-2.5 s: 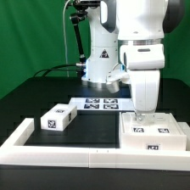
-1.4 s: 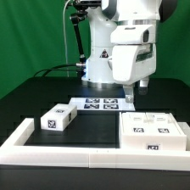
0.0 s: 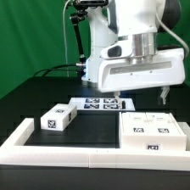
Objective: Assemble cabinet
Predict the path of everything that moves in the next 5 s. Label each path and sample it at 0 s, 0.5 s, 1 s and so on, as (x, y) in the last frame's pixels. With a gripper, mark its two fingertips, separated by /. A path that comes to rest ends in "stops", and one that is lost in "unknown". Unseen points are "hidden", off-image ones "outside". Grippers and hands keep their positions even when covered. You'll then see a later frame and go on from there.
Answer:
white cabinet body with doors: (151, 132) (151, 132) (151, 132) (149, 132) (147, 130) (145, 125) (145, 117) (146, 118) (148, 119) (150, 120) (151, 121)
gripper: (125, 109)/(158, 105) (125, 116)/(158, 112) (127, 129)/(160, 125) (133, 130)/(153, 127) (139, 128)/(141, 128) (139, 115)/(139, 115) (142, 87)/(142, 87) (143, 85)/(143, 85) (147, 77)/(147, 77) (147, 78)/(148, 77) (110, 87)/(129, 85)

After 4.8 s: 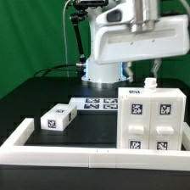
white cabinet top block: (59, 117) (59, 117) (59, 117) (59, 117) (59, 117) (59, 117) (59, 117) (62, 116) (81, 100) (123, 72) (134, 71)
gripper: (130, 84)/(143, 83) (79, 90)/(111, 88) (78, 91)/(111, 89) (56, 99)/(86, 99) (48, 104)/(78, 104) (42, 109)/(71, 110) (43, 116)/(71, 117) (50, 117)/(70, 117) (72, 98)/(94, 98) (110, 74)/(135, 72) (124, 63)/(151, 62)

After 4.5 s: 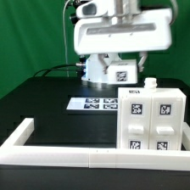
white cabinet body with doors: (151, 121) (153, 121) (154, 121) (155, 121) (155, 121) (156, 121) (158, 121) (158, 121) (160, 121) (163, 121) (164, 121)
white cabinet top block: (123, 72) (134, 71) (144, 70) (150, 71) (154, 73) (158, 76) (161, 79) (160, 79) (158, 79) (161, 79) (163, 78)
gripper: (110, 74)/(135, 72) (124, 63)/(151, 62) (128, 71)/(156, 70) (135, 73)/(164, 72) (139, 75)/(169, 72) (142, 81)/(171, 78) (144, 81)/(173, 79) (144, 81)/(173, 79) (147, 81)/(176, 80) (155, 80)/(179, 79) (159, 80)/(174, 80)

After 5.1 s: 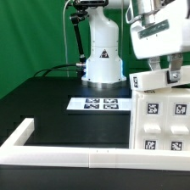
gripper: (160, 80)/(172, 80) (166, 79)/(165, 81) (170, 78)/(160, 82) (175, 72)/(162, 76) (177, 63)/(166, 64) (172, 61)/(181, 57) (166, 62)/(188, 53) (152, 68)/outside (151, 67)/outside (155, 72)/(188, 64) (151, 82)/(180, 74)

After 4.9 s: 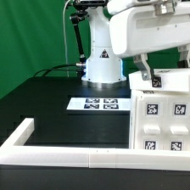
white cabinet body with doors: (164, 121) (164, 121) (164, 121) (164, 121) (163, 121) (162, 120) (161, 119) (160, 119) stops
gripper: (151, 79)/(181, 71) (151, 83)/(175, 77) (151, 83)/(175, 77) (149, 83)/(179, 78) (150, 83)/(179, 79) (155, 82)/(176, 79) (160, 82)/(172, 81) (168, 80)/(165, 83) (167, 77)/(161, 80) (169, 65)/(162, 65) (158, 68)/(173, 63)

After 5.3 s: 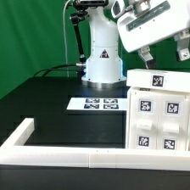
white cabinet body with doors: (159, 119) (159, 119) (159, 119) (159, 119) (159, 119) (159, 119) (156, 119) (156, 120) (154, 120) stops
white cabinet top block: (160, 80) (160, 80) (160, 80) (160, 80) (160, 80) (160, 80) (160, 81) (160, 82) (156, 82) stops
gripper: (154, 67)/(184, 59) (151, 66)/outside (147, 68)/(185, 57) (150, 72)/(175, 64) (149, 80)/(162, 72) (148, 84)/(160, 77) (143, 84)/(162, 77) (140, 84)/(168, 79) (141, 84)/(171, 80) (146, 83)/(174, 81) (150, 82)/(173, 82)

